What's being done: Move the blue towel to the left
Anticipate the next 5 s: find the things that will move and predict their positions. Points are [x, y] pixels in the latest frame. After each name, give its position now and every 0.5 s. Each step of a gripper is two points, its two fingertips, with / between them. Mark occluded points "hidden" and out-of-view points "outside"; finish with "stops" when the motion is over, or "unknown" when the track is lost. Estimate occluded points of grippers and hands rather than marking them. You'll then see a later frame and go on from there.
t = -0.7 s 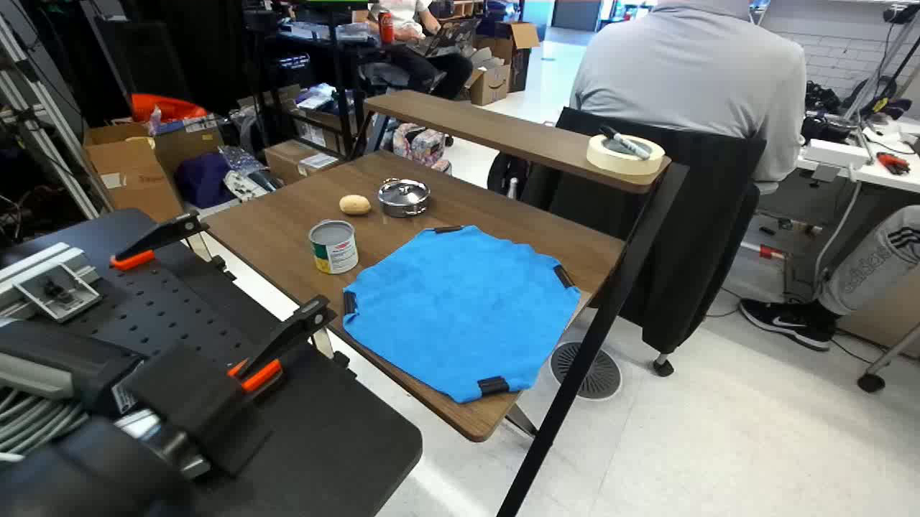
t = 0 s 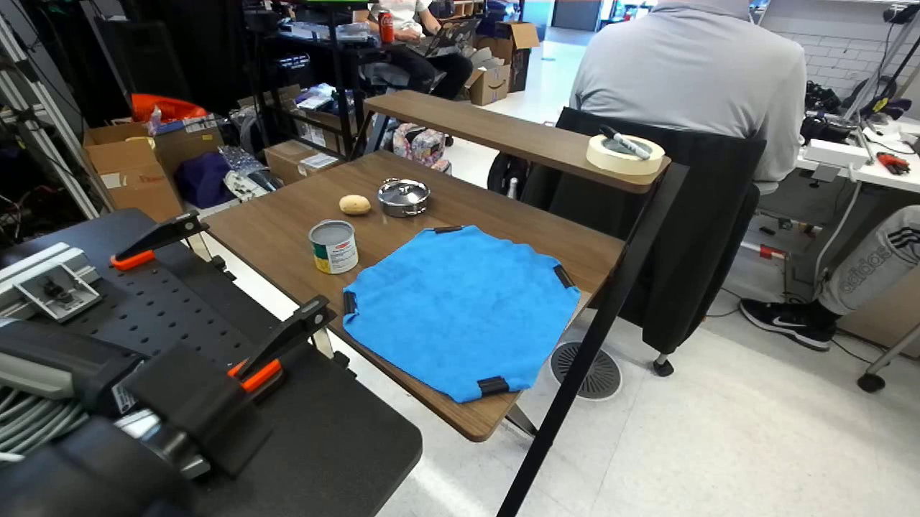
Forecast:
blue towel: [460, 309] [460, 309] [460, 309] [460, 309] [460, 309] [460, 309] [460, 309] [460, 309] [460, 308] [455, 301] [441, 274]
gripper: outside outside [272, 27]/[250, 20] [361, 112]/[333, 96] [435, 189]/[404, 167] [468, 246]/[441, 215] [467, 287]/[451, 247] [461, 315]/[454, 270] [458, 330]/[455, 285] [452, 327]/[450, 284] [432, 288]/[430, 253]

